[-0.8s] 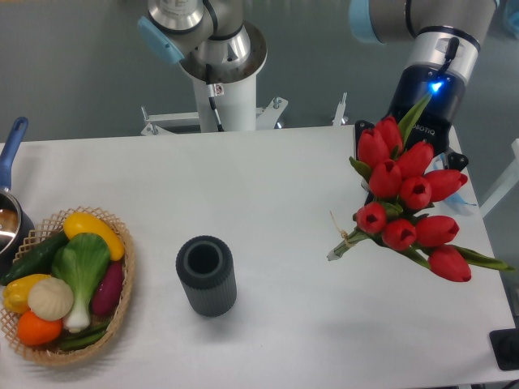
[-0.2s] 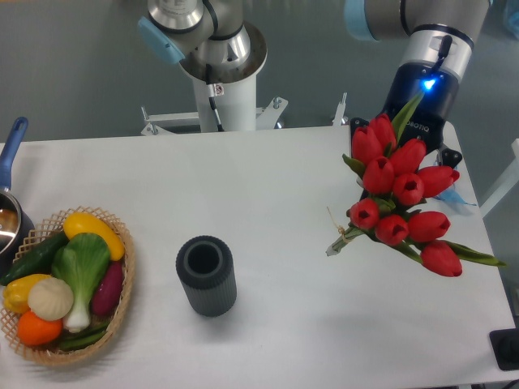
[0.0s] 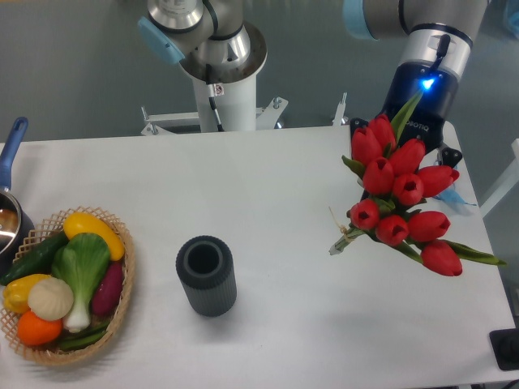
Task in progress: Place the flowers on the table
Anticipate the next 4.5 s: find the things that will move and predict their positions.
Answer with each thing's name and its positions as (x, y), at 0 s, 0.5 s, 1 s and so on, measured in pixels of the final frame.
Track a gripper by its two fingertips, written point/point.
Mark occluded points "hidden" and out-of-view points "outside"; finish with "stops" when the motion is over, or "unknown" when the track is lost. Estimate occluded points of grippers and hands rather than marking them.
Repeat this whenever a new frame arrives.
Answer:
red tulip bouquet: (403, 195) (408, 201) (397, 225) (375, 254) (354, 283) (338, 297) (330, 305) (324, 310) stops
gripper: (391, 216)/(358, 204) (403, 218)/(370, 209) (403, 232)/(371, 225) (379, 254)/(350, 248) (376, 270)/(350, 263) (362, 283)/(340, 274) (353, 296)/(332, 285) (340, 305)/(320, 293) (362, 290)/(319, 269) (395, 230)/(349, 206)

